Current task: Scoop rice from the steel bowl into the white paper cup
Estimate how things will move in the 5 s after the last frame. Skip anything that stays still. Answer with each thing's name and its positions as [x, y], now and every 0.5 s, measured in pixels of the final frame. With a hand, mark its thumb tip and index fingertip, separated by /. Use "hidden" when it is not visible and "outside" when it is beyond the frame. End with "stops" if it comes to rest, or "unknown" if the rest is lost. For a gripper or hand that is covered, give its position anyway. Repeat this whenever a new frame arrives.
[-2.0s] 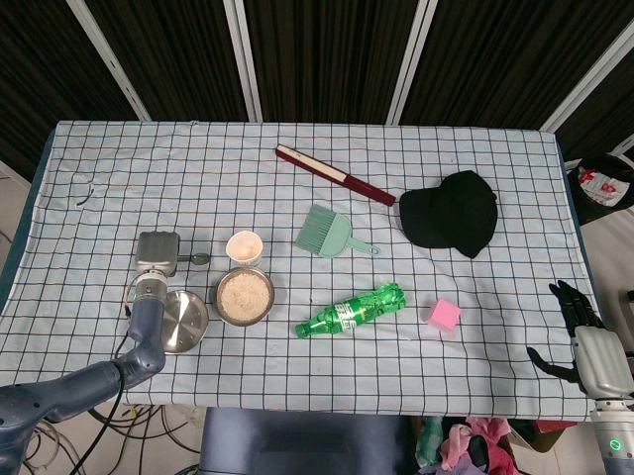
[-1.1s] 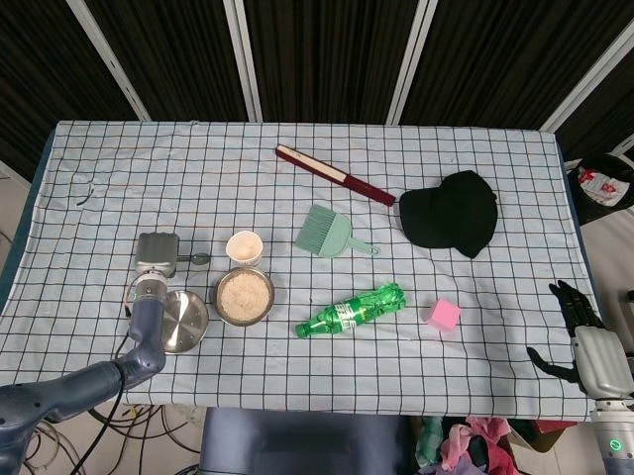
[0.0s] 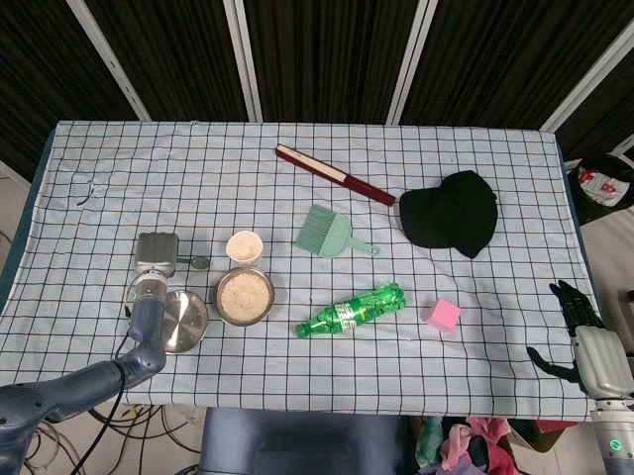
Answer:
metal spoon: [178, 260] [178, 258] [178, 249] [191, 248] [204, 256] [212, 268] [221, 271] hidden hidden hidden [233, 283]
left robot hand: [174, 243]/[169, 254] [175, 240]/[170, 252] [175, 226]/[169, 242] [191, 224]/[181, 240] [209, 230]/[197, 246] [222, 242]/[208, 255] [235, 247]/[218, 258] [233, 252]/[217, 263] [235, 256]/[220, 268] [241, 261]/[225, 273] [247, 267]/[232, 278]

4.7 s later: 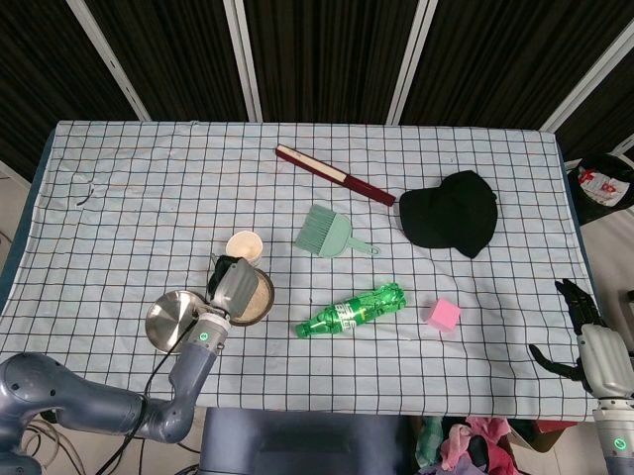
metal spoon: [229, 280] [235, 285] [238, 288] [238, 290] hidden hidden [232, 291] [225, 290] [224, 288] [223, 283] [223, 279]
left robot hand: [243, 263]/[227, 274] [250, 270]/[235, 280] [254, 273]/[238, 283] [255, 274]/[238, 283] [254, 274]/[237, 284] [252, 274]/[236, 284] [244, 269]/[230, 283] [234, 265]/[223, 281] [230, 263]/[220, 280] [228, 259]/[217, 276] [227, 256]/[216, 273]

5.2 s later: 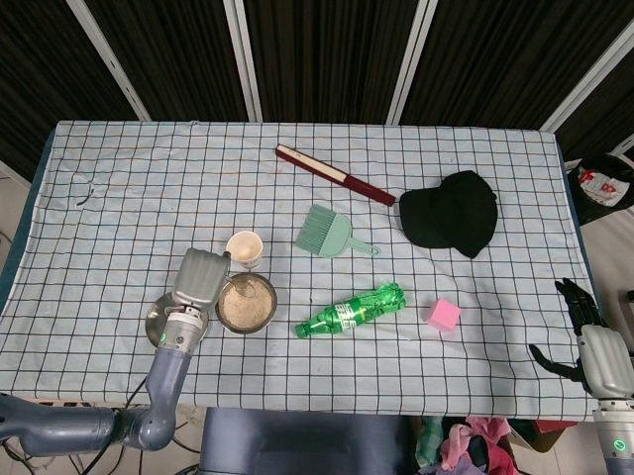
metal spoon: [223, 277] [218, 257] [214, 241] [218, 233] [221, 234] hidden hidden [248, 235] [249, 233] hidden [196, 260]
left robot hand: [227, 254]/[216, 271] [218, 232]/[208, 249] [211, 215]/[203, 233] [217, 207]/[209, 225] [227, 208]/[216, 225] [247, 216]/[231, 225] [262, 227]/[244, 229] [273, 235]/[253, 235] [274, 233]/[254, 234] [258, 218]/[239, 224] [205, 237]/[193, 252]

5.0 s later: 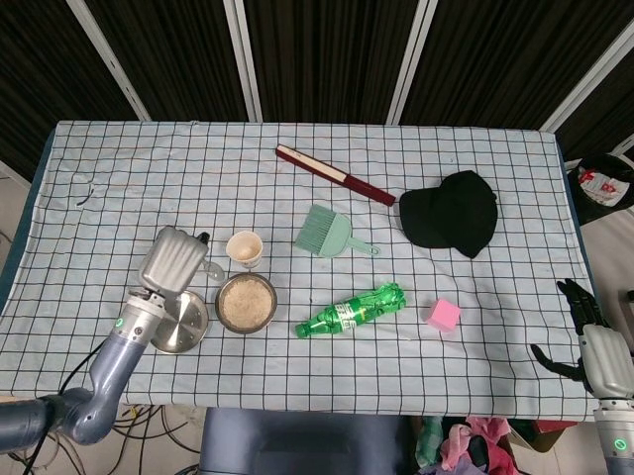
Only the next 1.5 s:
metal spoon: [196, 260] [179, 291] [169, 309] [164, 312]
left robot hand: [205, 237]/[193, 252] [187, 270]/[176, 285] [175, 288]/[166, 303] [165, 291]/[158, 305]

